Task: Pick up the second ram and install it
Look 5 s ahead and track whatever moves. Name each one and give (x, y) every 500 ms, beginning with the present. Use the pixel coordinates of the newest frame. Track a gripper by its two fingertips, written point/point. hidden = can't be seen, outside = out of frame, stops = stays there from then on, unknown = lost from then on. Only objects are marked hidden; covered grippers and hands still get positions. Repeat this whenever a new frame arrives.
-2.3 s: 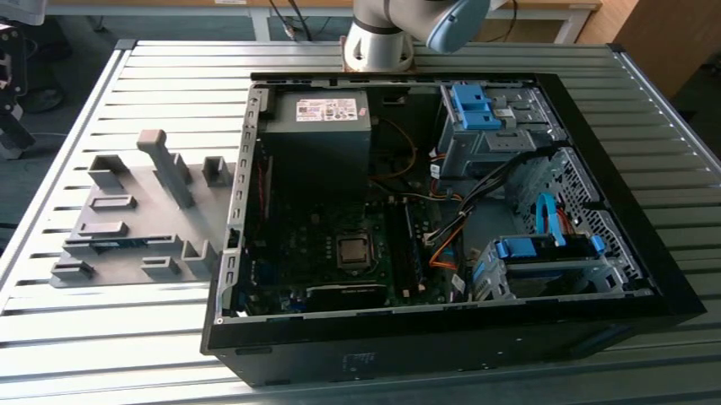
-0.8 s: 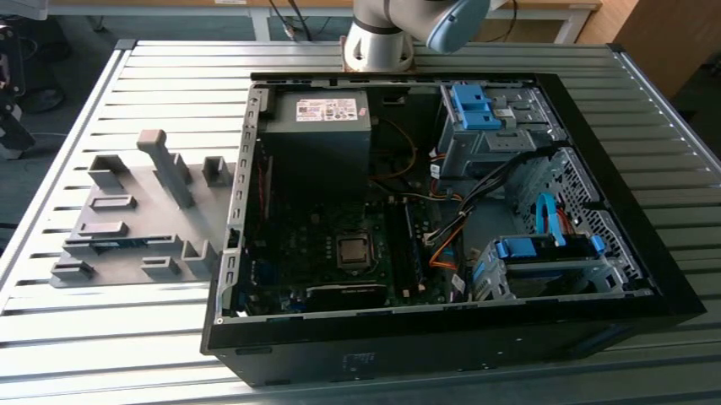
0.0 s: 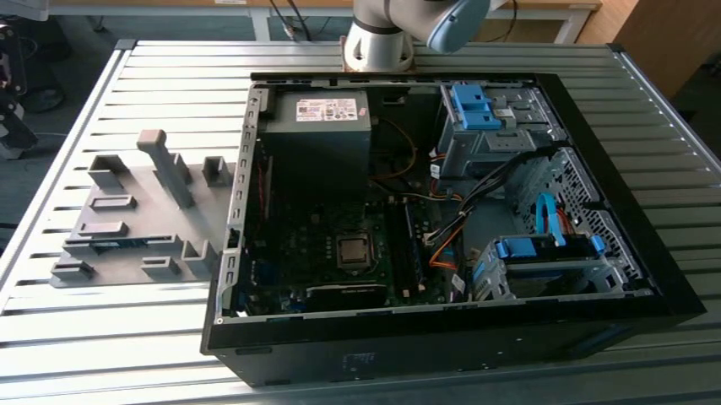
gripper: (42, 158)/(41, 158) (43, 158)/(43, 158) (42, 161)/(41, 162) (41, 163)/(41, 164) (42, 165)/(42, 165) (44, 164)/(41, 169) (46, 165)/(42, 171) (50, 163)/(41, 178) (51, 167)/(42, 182) (52, 169)/(43, 185) (54, 172)/(45, 187)

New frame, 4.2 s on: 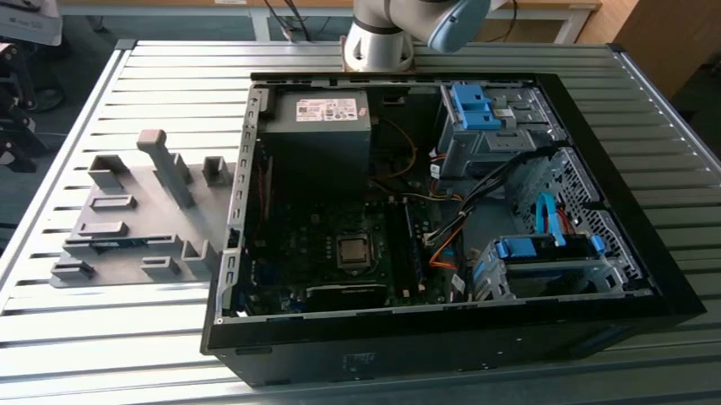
gripper: (52, 168)/(43, 183) (53, 170)/(44, 185) (55, 173)/(46, 188) (56, 173)/(47, 188) (56, 174)/(47, 189) (57, 175)/(49, 190) (58, 177)/(50, 192) (60, 179)/(52, 194) (62, 181)/(54, 196) stops

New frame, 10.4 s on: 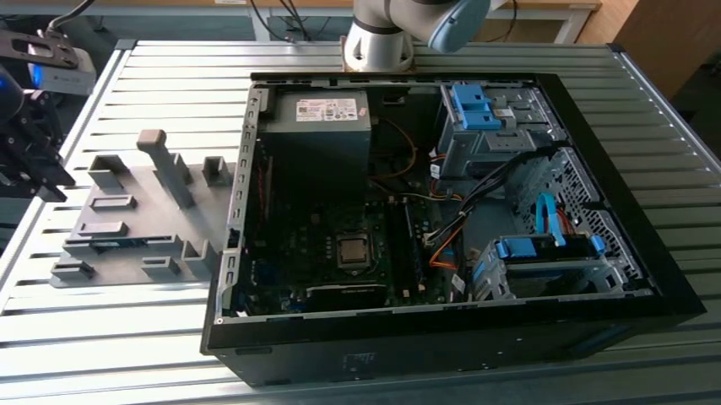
gripper: (74, 196)/(68, 210) (75, 197)/(69, 211) (76, 197)/(69, 212) (76, 198)/(69, 212) (77, 199)/(70, 214) (77, 201)/(71, 216) (78, 204)/(71, 218) (80, 206)/(74, 221) (82, 208)/(75, 223) (84, 210)/(77, 226) (87, 211)/(79, 230)

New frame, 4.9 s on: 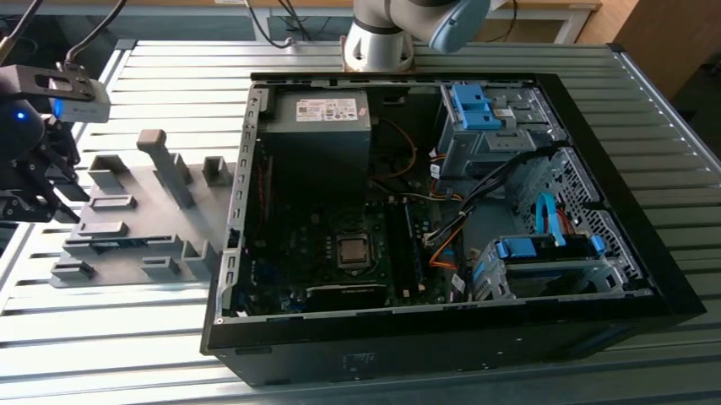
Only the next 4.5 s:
gripper: (87, 210)/(78, 230) (88, 212)/(80, 231) (88, 212)/(80, 231) (88, 212)/(80, 231) (89, 212)/(81, 231) (92, 213)/(84, 233) (95, 217)/(87, 236) (97, 220)/(90, 239) stops

